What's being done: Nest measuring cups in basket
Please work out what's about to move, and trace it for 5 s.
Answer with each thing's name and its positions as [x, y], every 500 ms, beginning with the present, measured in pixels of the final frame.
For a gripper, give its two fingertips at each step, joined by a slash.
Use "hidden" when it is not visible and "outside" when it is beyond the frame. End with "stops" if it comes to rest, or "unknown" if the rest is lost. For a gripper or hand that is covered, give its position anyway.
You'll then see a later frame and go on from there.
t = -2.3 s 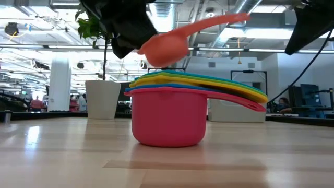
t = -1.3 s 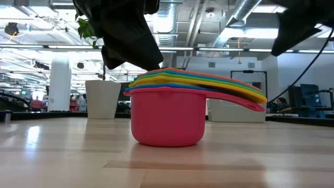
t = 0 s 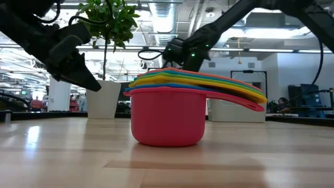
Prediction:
robot's left gripper: [98, 90]/[100, 89] [100, 91]/[101, 91] [100, 91]/[101, 91] [102, 92]/[104, 92] [100, 94]/[102, 94] [140, 86]/[142, 86] [160, 100]/[163, 100] [161, 111]/[164, 111] [159, 120]/[161, 120] [178, 95]/[178, 95] [195, 50]/[195, 50]
robot's right gripper: [166, 109]/[173, 112] [173, 114]/[178, 114] [173, 112]/[177, 112] [152, 101]/[152, 102] [175, 100]/[175, 100] [192, 78]/[193, 79] [211, 83]/[213, 83] [213, 83]/[216, 84] [215, 84]/[217, 85] [215, 73]/[218, 75] [213, 48]/[216, 53]

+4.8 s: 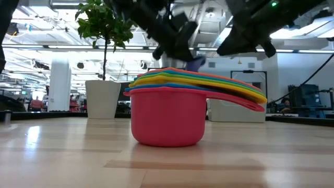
purple measuring cup: [195, 64] [199, 48] [198, 53] [197, 38] [196, 32] [196, 56] [195, 72] [196, 75] [201, 79] [213, 86] [225, 93]
robot's left gripper: [194, 63]/[194, 63] [192, 45]/[193, 45] [185, 50]/[185, 50] [159, 24]/[160, 20] [137, 19]/[137, 16] [130, 29]/[130, 27] [130, 29]/[131, 27] [130, 29]/[131, 27] [130, 31]/[130, 28] stops
robot's right gripper: [216, 53]/[219, 55] [201, 37]/[206, 48] [193, 58]/[193, 59] [216, 49]/[216, 50] [233, 11]/[233, 12] [241, 42]/[240, 50] [246, 45]/[242, 68] [232, 44]/[224, 68] [230, 57]/[211, 94] [238, 95]/[221, 113] [210, 69]/[206, 82]

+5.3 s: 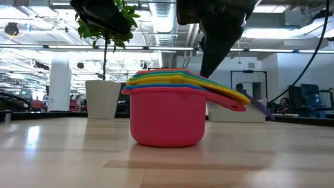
pink measuring cup: [171, 115] [171, 115] [169, 115] [153, 115] [135, 114] stops
blue measuring cup: [172, 106] [172, 106] [170, 106] [155, 105] [137, 104] stops
yellow measuring cup: [173, 98] [173, 98] [172, 97] [158, 97] [140, 96] stops
green measuring cup: [174, 91] [174, 91] [173, 91] [159, 90] [142, 89] stops
teal measuring cup: [175, 86] [175, 86] [173, 86] [161, 85] [146, 83] stops
orange measuring cup: [175, 81] [175, 81] [174, 81] [163, 80] [149, 78] stops
purple measuring cup: [232, 97] [229, 124] [227, 126] [226, 126] [226, 126] [226, 126] [226, 126] [230, 126] [233, 126] [225, 103] [186, 51]
robot's left gripper: [128, 33]/[129, 30] [119, 52]/[120, 51] [106, 80]/[103, 77] [105, 73]/[99, 69] [104, 75]/[99, 71] [106, 77]/[101, 74] [112, 77]/[108, 76] [113, 78]/[110, 78] stops
robot's right gripper: [203, 77]/[202, 82] [225, 104]/[230, 101] [238, 119]/[240, 119] [236, 97]/[229, 109] [222, 98]/[223, 101] [206, 104]/[210, 106] [211, 117]/[216, 117] [209, 115]/[213, 116] [211, 129]/[214, 128] [218, 122]/[218, 122] [161, 30]/[161, 30]

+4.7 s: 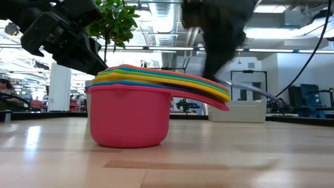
orange measuring cup: [149, 78] [149, 78] [149, 78] [149, 78] [149, 78] [149, 78] [150, 78] [150, 78] [141, 79] stops
purple measuring cup: [221, 88] [163, 26] [151, 42] [148, 56] [149, 61] [151, 67] [153, 72] [153, 73] [142, 74] [142, 74] [145, 73]
robot's right gripper: [203, 87]/[203, 87] [151, 19]/[151, 19] [137, 49]/[137, 51] [133, 56]/[134, 60] [136, 57]/[138, 70] [183, 43]/[182, 61] [194, 48]/[197, 69] [193, 77]/[195, 90] [198, 68]/[186, 85] [142, 53]/[143, 64] [147, 103]/[147, 105]

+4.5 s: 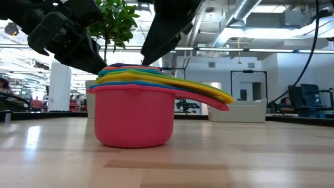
pink measuring cup: [138, 115] [138, 115] [135, 115] [140, 115] [142, 115] [142, 115] [142, 115] [142, 115] [142, 115] [141, 115] [150, 111]
blue measuring cup: [140, 105] [140, 105] [138, 104] [143, 104] [145, 104] [145, 104] [145, 104] [145, 104] [145, 104] [143, 104] [152, 101]
yellow measuring cup: [144, 96] [144, 95] [141, 95] [146, 95] [148, 95] [148, 95] [148, 95] [148, 95] [149, 95] [147, 96] [154, 94]
green measuring cup: [145, 89] [145, 88] [143, 87] [148, 88] [150, 88] [150, 88] [150, 88] [150, 88] [152, 87] [149, 89] [156, 88]
teal measuring cup: [140, 84] [142, 83] [145, 81] [151, 81] [153, 81] [153, 81] [153, 81] [153, 81] [155, 81] [152, 83] [158, 83]
orange measuring cup: [141, 79] [143, 78] [147, 76] [154, 76] [157, 76] [157, 76] [156, 75] [156, 75] [159, 76] [156, 78] [161, 78]
purple measuring cup: [142, 74] [145, 73] [151, 72] [159, 71] [162, 70] [162, 70] [161, 70] [162, 70] [164, 71] [160, 74] [165, 73]
robot's left gripper: [115, 77]/[114, 77] [112, 82]/[110, 82] [112, 81]/[111, 81] [112, 81]/[111, 81] [113, 81]/[111, 81] [122, 77]/[121, 77] [119, 80]/[118, 79] [118, 81]/[116, 81] stops
robot's right gripper: [142, 53]/[143, 64] [147, 103]/[147, 105] [161, 89]/[161, 92] [187, 95]/[186, 98] [181, 58]/[190, 69] outside/[190, 61] [168, 55]/[189, 90] [175, 75]/[195, 99] [182, 105]/[200, 115] [193, 111]/[202, 116] [195, 112]/[201, 115]

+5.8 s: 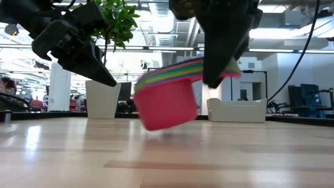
pink measuring cup: [170, 102] [181, 109] [192, 115] [200, 111] [209, 106] [219, 100] [225, 98] [227, 103] [229, 107] stops
blue measuring cup: [170, 95] [182, 102] [194, 109] [201, 105] [209, 101] [217, 96] [222, 95] [224, 102] [226, 108] stops
yellow measuring cup: [170, 89] [183, 96] [196, 104] [203, 100] [210, 97] [216, 93] [220, 93] [221, 101] [222, 108] stops
green measuring cup: [171, 84] [184, 92] [197, 100] [204, 97] [211, 93] [215, 90] [218, 91] [218, 100] [218, 108] stops
teal measuring cup: [173, 80] [186, 89] [199, 97] [205, 94] [212, 90] [215, 87] [214, 90] [206, 103] [198, 115] [196, 118] [196, 118]
orange measuring cup: [175, 76] [188, 85] [201, 94] [207, 91] [213, 87] [215, 85] [212, 89] [201, 104] [191, 119] [189, 122] [189, 122]
purple measuring cup: [178, 72] [191, 81] [204, 91] [210, 87] [215, 84] [215, 82] [205, 86] [178, 100] [151, 115] [145, 118] [145, 118]
robot's left gripper: [115, 84]/[114, 84] [112, 88]/[110, 88] [112, 88]/[110, 88] [112, 88]/[111, 88] [113, 87]/[111, 87] [113, 87]/[111, 87] [112, 88]/[111, 88] [112, 88]/[111, 88] [110, 91]/[109, 91] [111, 92]/[109, 92] [121, 60]/[120, 59]
robot's right gripper: [209, 87]/[213, 89] [206, 86]/[211, 87] [232, 117]/[235, 112] [226, 112]/[233, 110] [231, 98]/[239, 98] [224, 89]/[233, 88] [225, 66]/[234, 66] [235, 90]/[239, 90] [240, 89]/[243, 91] [236, 85]/[239, 86] [224, 58]/[225, 58]

